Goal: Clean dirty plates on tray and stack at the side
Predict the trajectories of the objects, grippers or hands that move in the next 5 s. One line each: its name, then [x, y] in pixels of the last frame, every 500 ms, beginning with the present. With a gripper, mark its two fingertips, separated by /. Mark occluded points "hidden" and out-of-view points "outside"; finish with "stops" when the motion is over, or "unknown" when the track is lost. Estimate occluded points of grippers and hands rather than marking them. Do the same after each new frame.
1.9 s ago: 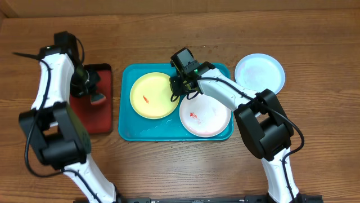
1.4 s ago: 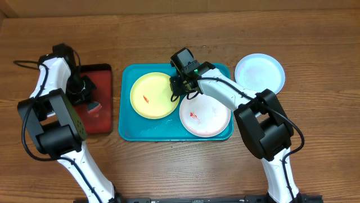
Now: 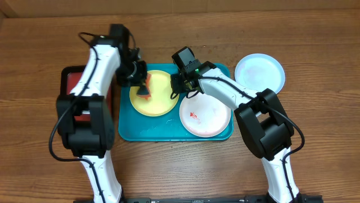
orange and green sponge: [144, 87] [150, 91] [157, 95] [159, 96] [160, 95] [161, 95] [159, 93] [158, 90] [145, 88] [128, 86] [104, 85]
robot's left gripper: [145, 84]/[145, 84] [154, 89]/[154, 89] [159, 93]/[159, 93] [145, 94]/[146, 94] [142, 87]/[142, 87] [165, 91]/[165, 91] [145, 94]/[145, 94] [151, 81]/[151, 81] [161, 99]/[161, 99] [125, 87]/[125, 87] [95, 75]/[95, 75]

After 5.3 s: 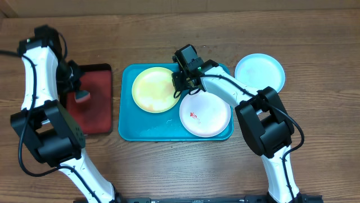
orange and green sponge: [81, 95] [91, 105] stops
yellow plate: [156, 90] [156, 89] [155, 85] [150, 62] [155, 58] [181, 68] [240, 69] [263, 72] [259, 75] stops
robot's left gripper: [77, 89]/[77, 89] [86, 101]/[88, 100] [74, 80]/[79, 76] [63, 82]/[86, 64] stops
robot's right gripper: [180, 83]/[180, 83] [180, 83]/[180, 83] [180, 79]/[180, 79] [169, 55]/[169, 55] [169, 51]/[169, 50] [204, 62]/[204, 62] [286, 71]/[286, 71] [279, 74]/[286, 79] [222, 83]/[233, 81] [217, 90]/[226, 86] [219, 103]/[227, 100]

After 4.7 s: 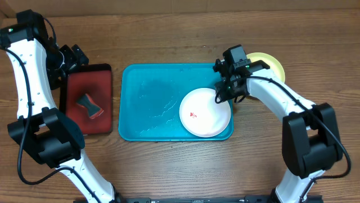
orange and green sponge: [90, 106] [90, 106] [90, 106] [90, 106] [90, 106] [90, 106] [91, 107] [91, 107] [85, 101] [86, 97] [112, 96]
pinkish white plate: [205, 112] [202, 113] [187, 108] [170, 101] stops
robot's left gripper: [65, 83]/[87, 65] [65, 83]/[87, 64] [68, 82]/[90, 63] [76, 99]/[96, 83] [79, 105]/[95, 93] [81, 109]/[97, 97] [83, 108]/[95, 98] [86, 110]/[95, 104] [85, 109]/[85, 109] [81, 88]/[81, 88] [108, 77]/[108, 77]
robot's right gripper: [218, 96]/[227, 92] [221, 108]/[226, 107] [200, 100]/[201, 99] [191, 98]/[199, 97] [193, 102]/[201, 101] [190, 95]/[196, 95] [191, 92]/[192, 92] stops

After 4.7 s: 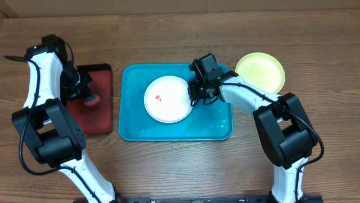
orange and green sponge: [90, 97] [127, 95] [163, 94] [167, 98] [165, 97] [165, 98] [162, 97] [164, 99] [168, 102] stops
robot's left gripper: [91, 93]/[91, 93] [129, 70]/[129, 70] [165, 92]/[165, 92] [164, 98]/[170, 97] [157, 88]/[166, 87] [165, 94]/[169, 94] [162, 94]/[163, 94] [153, 94]/[153, 94] [171, 98]/[171, 98] [146, 98]/[146, 98] [171, 96]/[171, 96]

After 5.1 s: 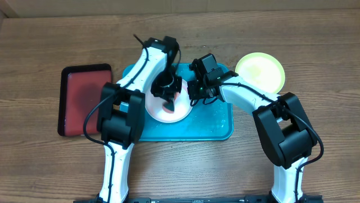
orange and green sponge: [169, 102] [162, 103] [155, 104] [145, 86] [115, 66] [88, 90] [91, 100] [90, 98] stops
pinkish white plate: [169, 99] [169, 99] [169, 99] [169, 99] [169, 99] [169, 99] [169, 99] [170, 100] [165, 79] [170, 54] [202, 55]
robot's left gripper: [172, 102]/[173, 102] [154, 90]/[154, 90] [168, 104]/[168, 104] [132, 92]/[132, 92] [102, 61]/[103, 61] [88, 91]/[88, 91] [81, 95]/[89, 89] [79, 77]/[91, 67] [58, 63]/[79, 45] stops
robot's right gripper: [192, 92]/[192, 92] [192, 92]/[192, 92] [192, 92]/[192, 92] [192, 92]/[192, 92] [192, 92]/[192, 92] [192, 92]/[192, 92] [192, 92]/[192, 92] [192, 93]/[192, 93] [188, 70]/[188, 70] [185, 43]/[185, 42] [185, 56]/[185, 56]

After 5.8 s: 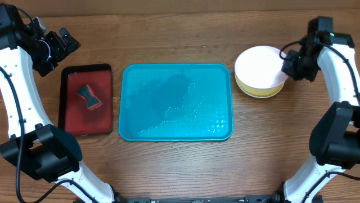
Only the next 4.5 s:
pinkish white plate: [262, 67] [260, 74] stops
robot's right gripper: [287, 75]/[287, 75] [273, 73]/[288, 81] [271, 83]/[292, 95] [249, 105]/[278, 115] [249, 106]/[278, 116] [250, 97]/[279, 104] [266, 123]/[298, 117] [263, 127]/[294, 118] [257, 115]/[287, 105] [256, 114]/[285, 108]

